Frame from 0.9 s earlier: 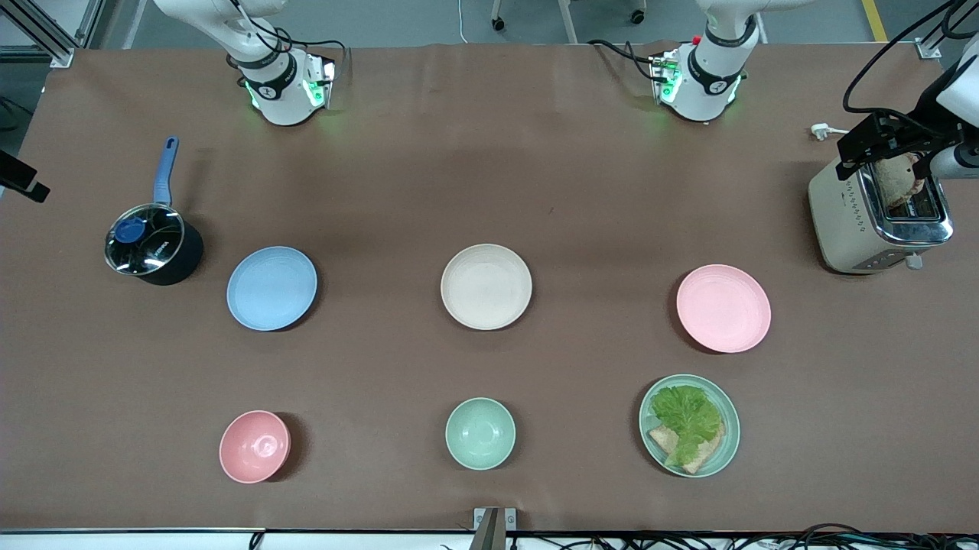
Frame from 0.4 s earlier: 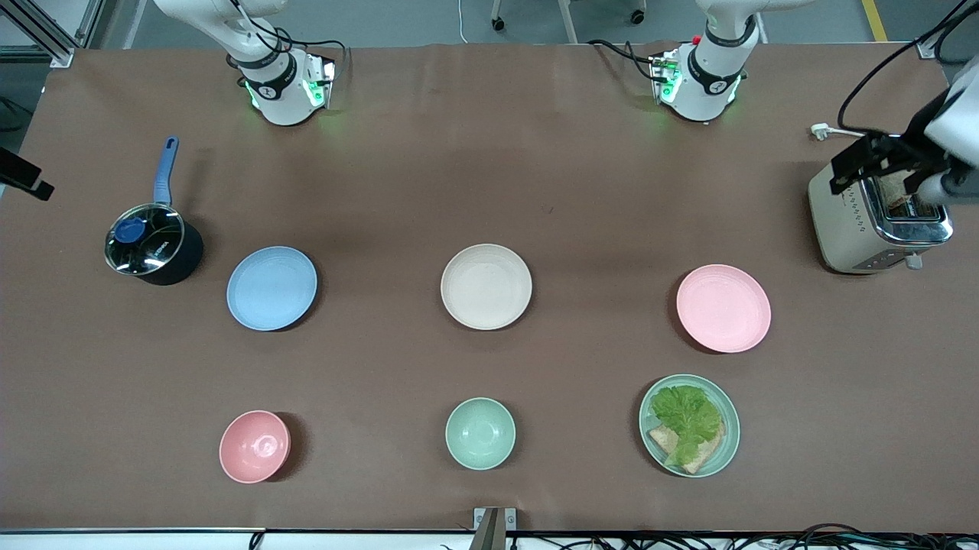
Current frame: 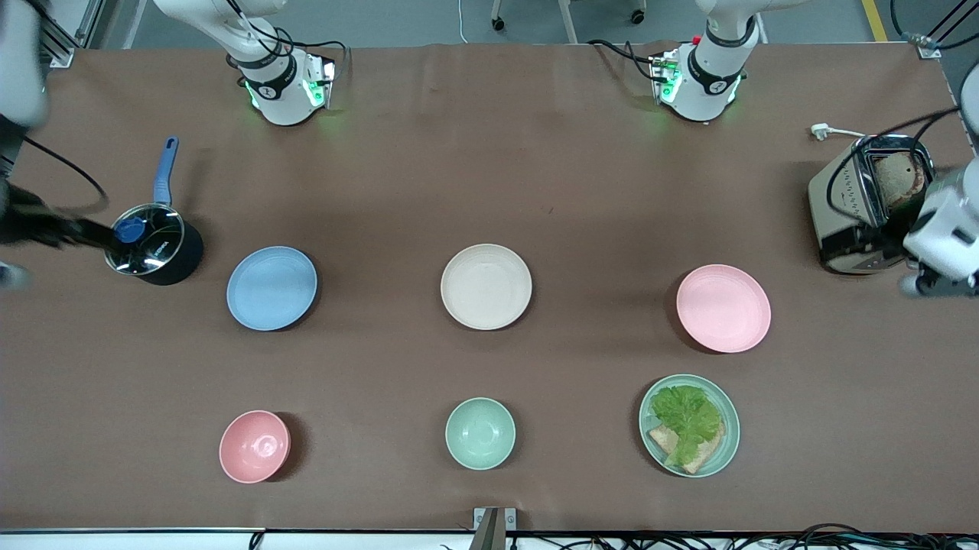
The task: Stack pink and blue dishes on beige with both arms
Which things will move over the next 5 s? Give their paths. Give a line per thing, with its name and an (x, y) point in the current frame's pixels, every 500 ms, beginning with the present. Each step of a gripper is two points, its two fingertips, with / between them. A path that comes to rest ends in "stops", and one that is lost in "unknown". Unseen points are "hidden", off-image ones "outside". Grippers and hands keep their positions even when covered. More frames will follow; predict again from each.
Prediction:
pink plate: (724, 309) (724, 309) (724, 309) (722, 311) (703, 311) (626, 298) (517, 279) (493, 281) stops
blue plate: (272, 287) (272, 287) (272, 287) (272, 287) (272, 290) (272, 294) (254, 295) (276, 297) (355, 284) (428, 270) (464, 266)
robot's left gripper: (823, 259)/(880, 256) (801, 302)/(844, 303) (763, 314)/(792, 316) (751, 318)/(762, 319) (753, 319)/(755, 320) (673, 301)/(676, 301) (549, 275)/(551, 275) (530, 276)/(533, 276) (524, 281)/(535, 281) (553, 297)/(591, 293) (683, 292)/(734, 283)
robot's right gripper: (66, 244)/(121, 249) (174, 293)/(217, 292) (214, 304)/(251, 301) (212, 307)/(245, 304) (228, 307)/(248, 305) (229, 305)/(235, 304) (212, 301)/(214, 301) (202, 301)/(205, 301) (315, 286)/(318, 286) (388, 268)/(390, 267) (427, 271)/(429, 271)

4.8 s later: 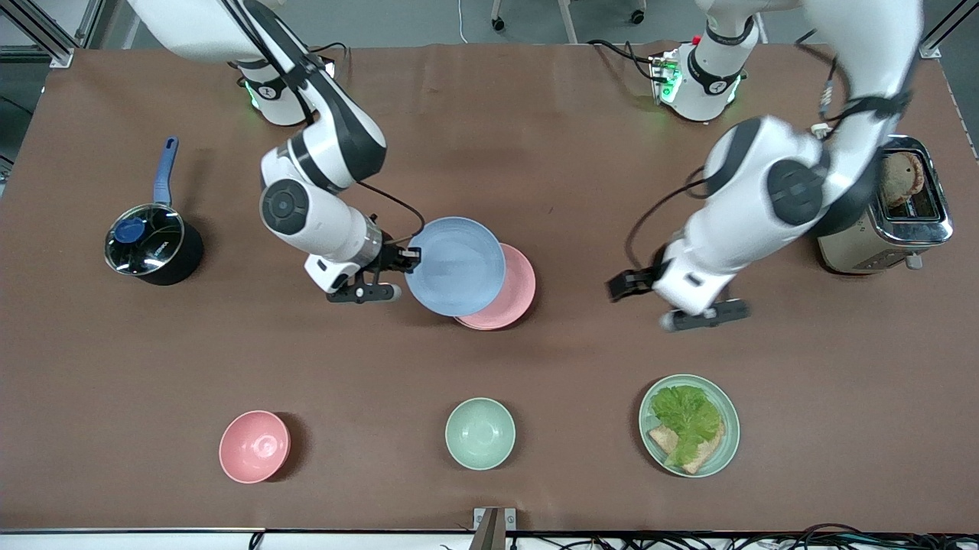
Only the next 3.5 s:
blue plate: (456, 266) (473, 267) (488, 268) stops
robot's left gripper: (613, 296)/(658, 289) (770, 278)/(830, 271) (855, 240)/(927, 237) (895, 194)/(973, 194) (894, 189)/(972, 189) (847, 162)/(920, 163) (825, 165)/(894, 168) (819, 168)/(886, 167)
robot's right gripper: (408, 269)/(410, 269) (443, 270)/(445, 270) (443, 271)/(445, 271) (434, 273)/(455, 272) (382, 297)/(423, 296) (198, 301)/(248, 311) (40, 207)/(101, 221) (34, 193)/(90, 208)

